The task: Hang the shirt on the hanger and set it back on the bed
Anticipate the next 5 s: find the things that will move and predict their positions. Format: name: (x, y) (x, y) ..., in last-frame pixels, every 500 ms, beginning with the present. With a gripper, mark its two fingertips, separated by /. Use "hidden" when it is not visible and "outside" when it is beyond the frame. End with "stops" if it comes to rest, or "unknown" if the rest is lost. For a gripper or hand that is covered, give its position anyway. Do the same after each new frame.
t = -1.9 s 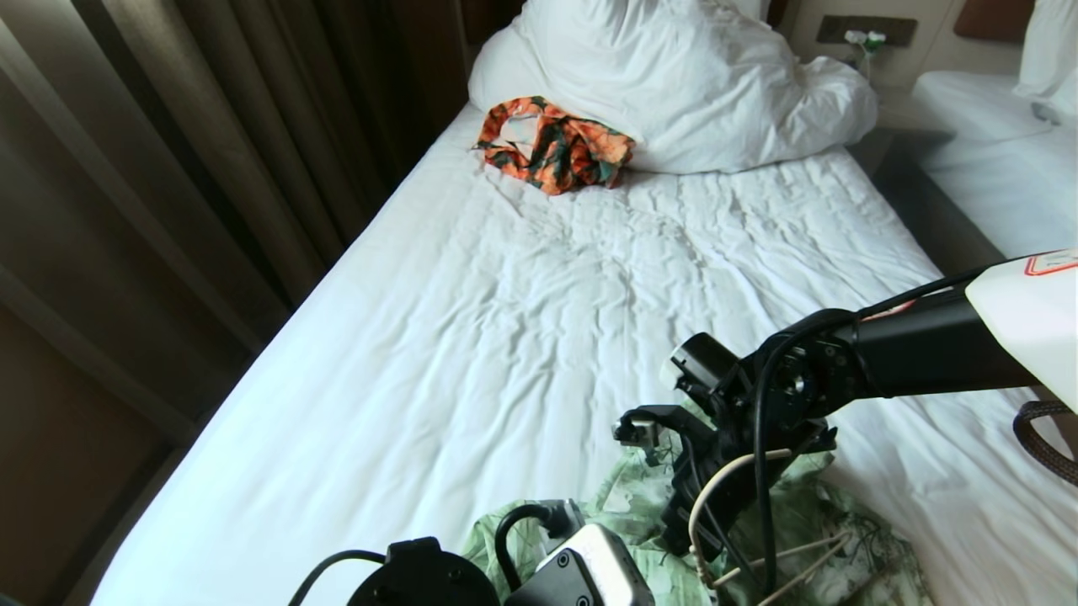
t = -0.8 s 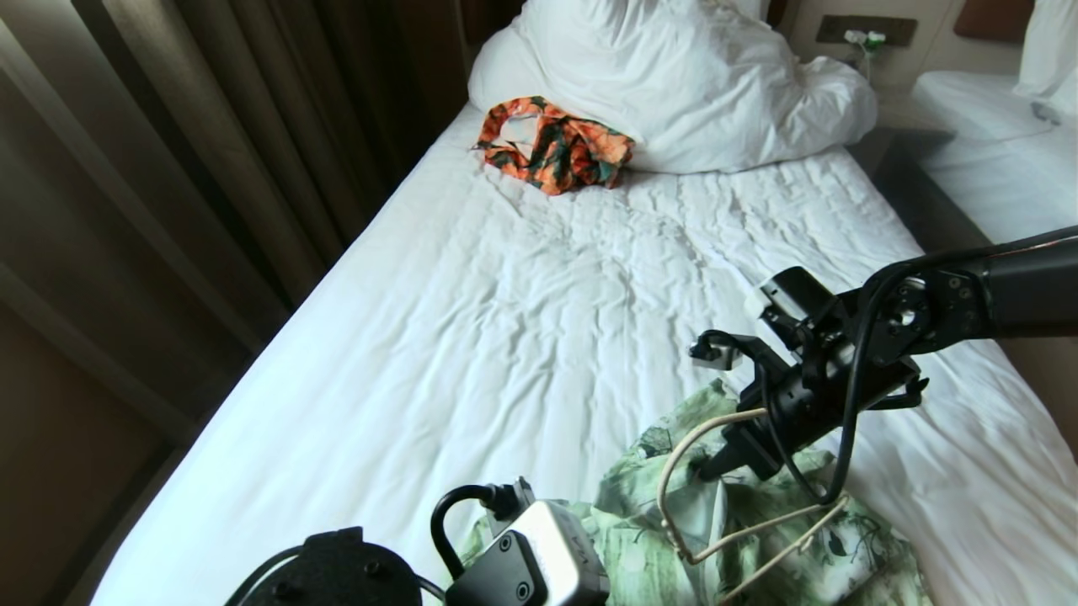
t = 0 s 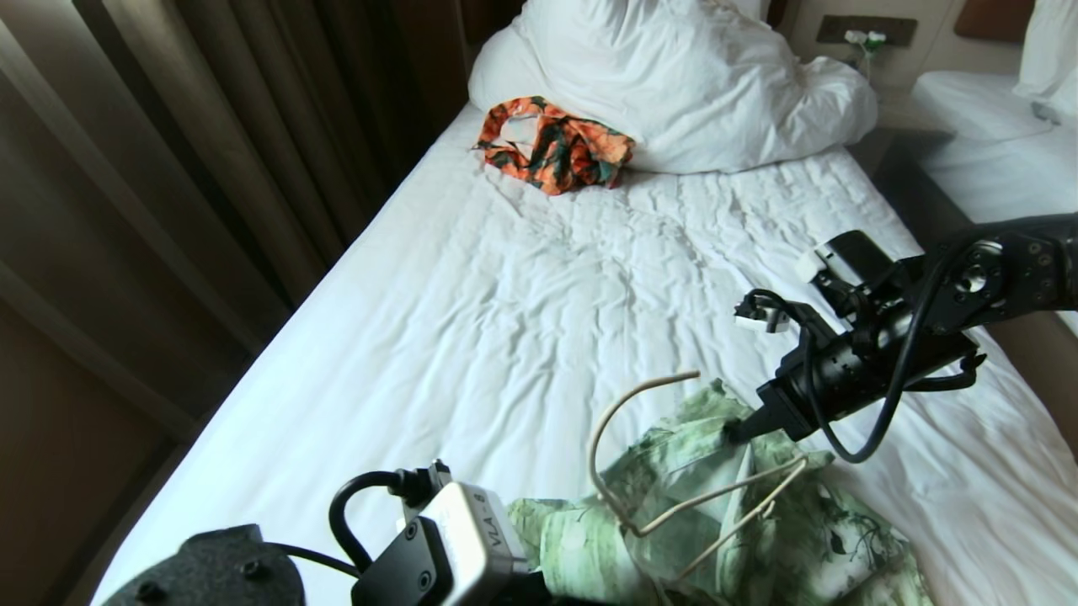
green patterned shirt: (704, 513) (704, 512) (704, 511) (712, 499) (722, 470) (724, 439) (722, 425) (724, 405) (724, 388) (720, 372) (717, 361)
metal clothes hanger: (699, 495) (671, 475) (663, 467) (672, 446) (693, 405) (714, 349) (730, 305) (734, 256) (733, 218) (720, 188) (716, 164)
robot's left gripper: (617, 571)/(622, 580) (584, 543)/(590, 551) (578, 531)/(584, 538) (593, 516)/(598, 523) (620, 465)/(626, 471) (665, 399)/(672, 405) (690, 351)/(698, 356) (701, 291)/(709, 295) (707, 254)/(715, 258) (694, 226)/(703, 229) (685, 206)/(694, 209)
robot's right gripper: (736, 441)/(737, 441) (770, 436)/(771, 435) (785, 418)/(786, 417) (788, 395)/(789, 395) (806, 360)/(806, 359) (810, 307)/(811, 306) (821, 295)/(822, 295) (842, 285)/(842, 284) (857, 255)/(857, 254) (852, 265)/(852, 263) (903, 185)/(886, 182)

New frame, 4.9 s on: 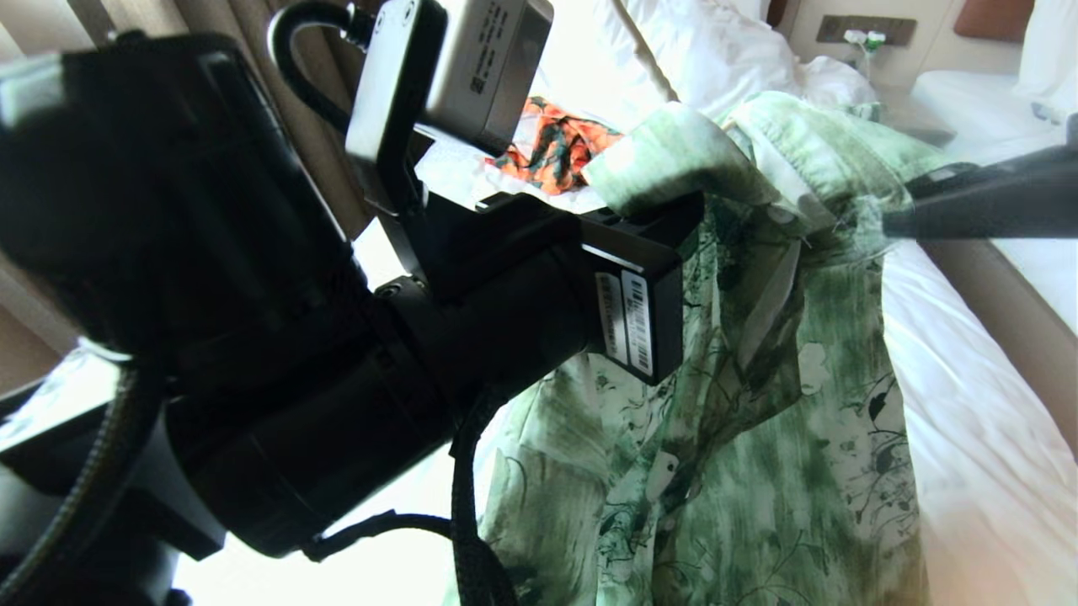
green patterned shirt: (716, 362) (726, 351) (736, 342) (733, 350) (741, 367) (745, 377) (748, 387) (748, 391) (744, 391) stops
metal clothes hanger: (714, 165) (727, 154) (738, 140) (740, 150) (778, 178) (791, 195) (803, 212) (805, 214) (798, 207) (792, 199) (812, 195)
robot's left gripper: (686, 205)/(695, 208) (704, 221)/(713, 224) (713, 190)/(723, 192) (718, 205)/(729, 208) (760, 233)/(771, 236) (788, 268)/(799, 272) (795, 276)/(805, 280) (794, 275)/(804, 279) (791, 261)/(802, 265) (793, 257)/(804, 261) (767, 265)/(807, 282)
robot's right gripper: (885, 220)/(873, 208) outside/(967, 52) (1069, 195)/(952, 202) outside/(1037, 208) outside (1037, 135)/(1035, 128) (841, 145)/(866, 87) (696, 177)/(757, 104) (698, 165)/(711, 150) (694, 144)/(701, 138) (703, 127)/(710, 121)

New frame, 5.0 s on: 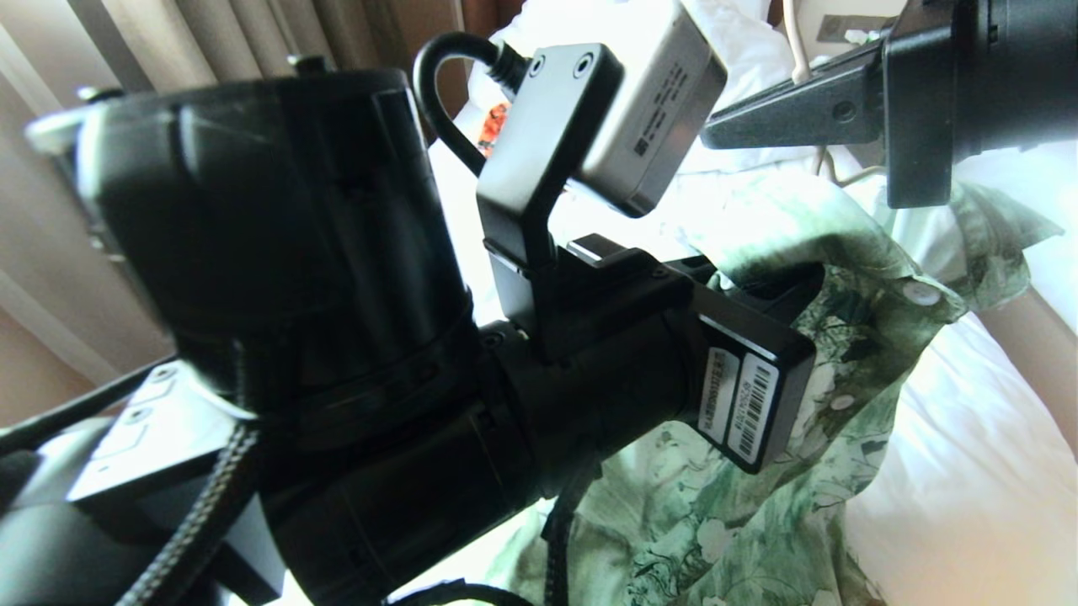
green patterned shirt: (741, 397) (722, 404) (703, 404) (693, 397) (686, 388) (691, 379) (701, 354) (711, 323) (714, 304) (722, 300) (727, 305)
metal clothes hanger: (812, 195) (812, 195) (807, 195) (804, 183) (802, 167) (812, 154) (827, 117) (842, 84) (858, 72) (868, 79) (867, 90)
robot's left gripper: (767, 265)/(807, 282) (688, 244)/(818, 301) (598, 217)/(742, 275) (518, 189)/(663, 242) (427, 248)/(471, 269) (244, 307)/(246, 307) (104, 368)/(106, 368) (82, 409)/(84, 409) (79, 410)/(81, 411) (87, 395)/(89, 396) (205, 342)/(206, 342)
robot's right gripper: (703, 127)/(710, 121) (709, 117)/(715, 112) (716, 113)/(722, 108) (712, 115)/(718, 110) (714, 72)/(721, 68) (732, 52)/(739, 48) outside outside outside outside outside

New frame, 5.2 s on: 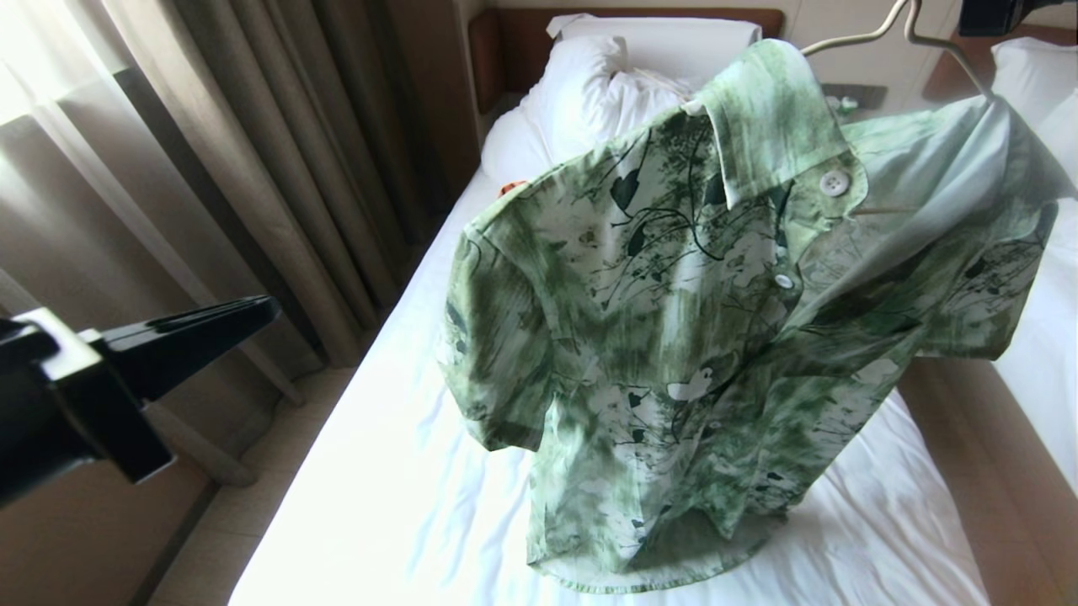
green patterned shirt: (728, 308) (734, 317) (738, 323) (739, 324) (732, 327) (722, 331) (715, 331) (720, 324) (725, 317) (728, 301) (728, 276)
metal clothes hanger: (866, 94) (864, 107) (862, 115) (860, 116) (855, 115) (851, 109) (851, 103) (858, 98) (865, 93) (868, 83) (866, 67)
robot's left gripper: (279, 312)/(280, 313) (423, 297)/(467, 318) (480, 279)/(545, 306) (523, 282)/(561, 298) (518, 306)/(520, 307) (500, 319)/(501, 319) (467, 305)/(506, 321) (372, 324)/(435, 350) (317, 380)/(318, 380) (280, 398)/(282, 398) (261, 417)/(263, 417)
robot's right gripper: outside outside (826, 7)/(832, 3) (824, 10)/(830, 6) (824, 5)/(831, 1) outside outside (832, 5)/(839, 1) outside outside outside

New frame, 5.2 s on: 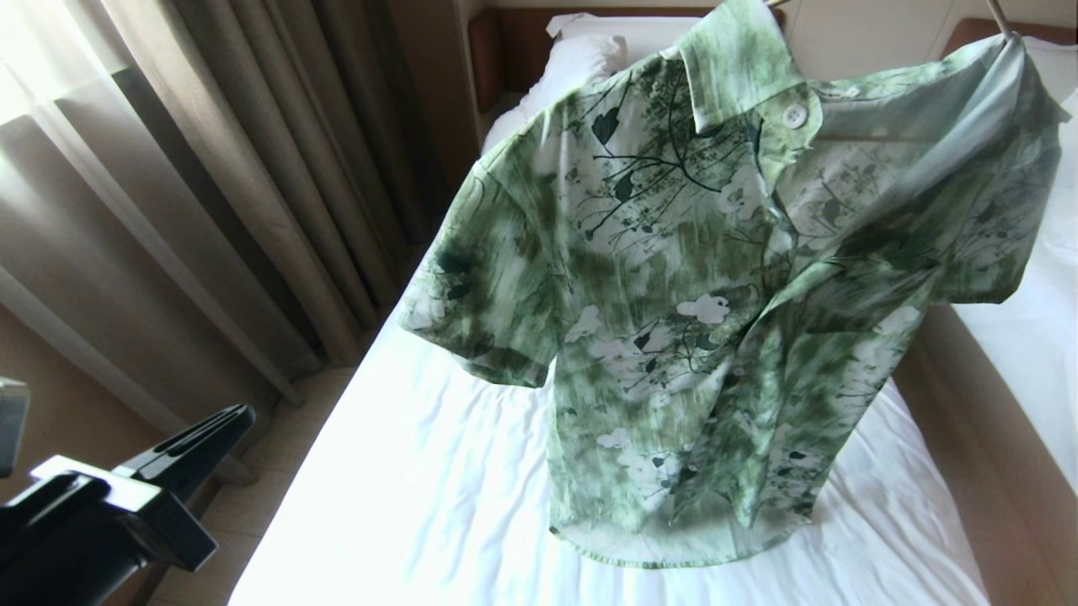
green patterned shirt: (728, 266) (733, 258) (734, 256) (732, 259) (722, 274) (703, 305) (682, 330) (676, 346) (674, 357) (679, 356) (684, 354)
metal clothes hanger: (866, 61) (871, 56) (873, 54) (870, 57) (855, 69) (824, 94) (759, 137) (716, 162) (688, 178) stops
robot's left gripper: (250, 416)/(252, 416) (236, 419)/(238, 419) (232, 420)/(234, 420) (231, 409)/(233, 409) (243, 376)/(245, 377) (308, 349)/(310, 350) (444, 312)/(446, 313) (564, 284)/(584, 290) (567, 286)/(634, 306) (551, 261)/(635, 288) (546, 254)/(617, 277)
robot's right gripper: outside outside outside outside outside outside (734, 48)/(741, 46) (679, 94)/(686, 92) (659, 120)/(665, 118) stops

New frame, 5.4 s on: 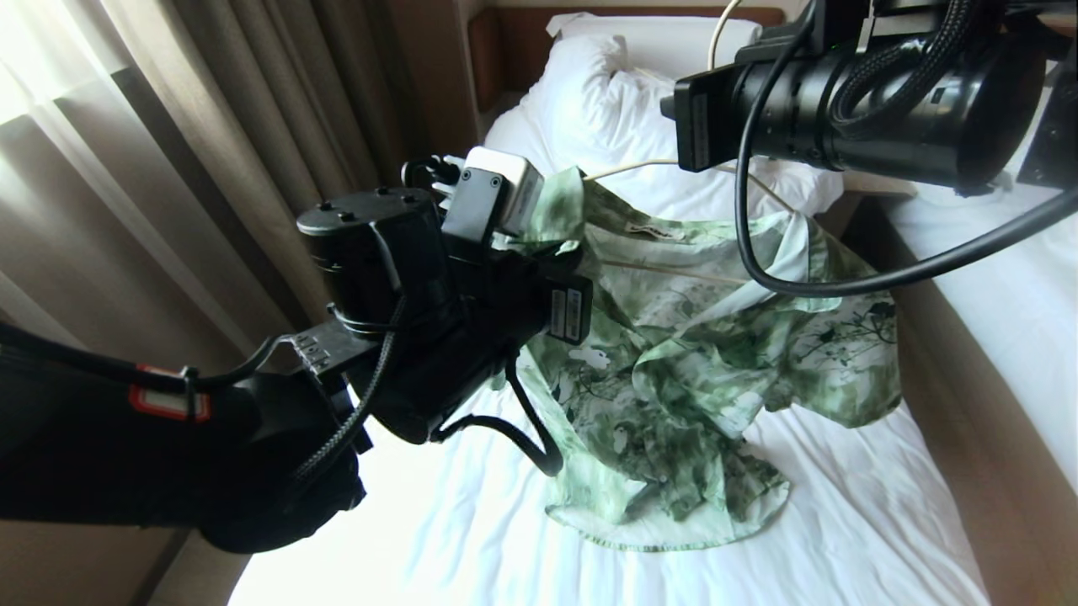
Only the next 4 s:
green patterned shirt: (687, 353) (678, 347) (645, 346) (610, 351) (632, 376) (666, 429) (676, 450) stops
metal clothes hanger: (697, 172) (714, 169) (682, 181) (643, 197) (638, 215) (644, 242) (661, 295) (681, 358) (702, 421)
robot's left gripper: (574, 252)/(575, 252) (546, 244)/(548, 245) (441, 242)/(443, 243) (408, 250)/(409, 250) (408, 262)/(438, 270) (397, 300)/(443, 313) (364, 383)/(365, 383) (336, 405)/(338, 405) (301, 410)/(303, 410)
robot's right gripper: (667, 104)/(674, 102) (693, 101)/(700, 99) (692, 117)/(699, 115) (679, 135)/(686, 133) (664, 149)/(670, 147) (653, 182)/(659, 180) (670, 261)/(675, 260) (725, 354)/(729, 352) (716, 373)/(720, 371)

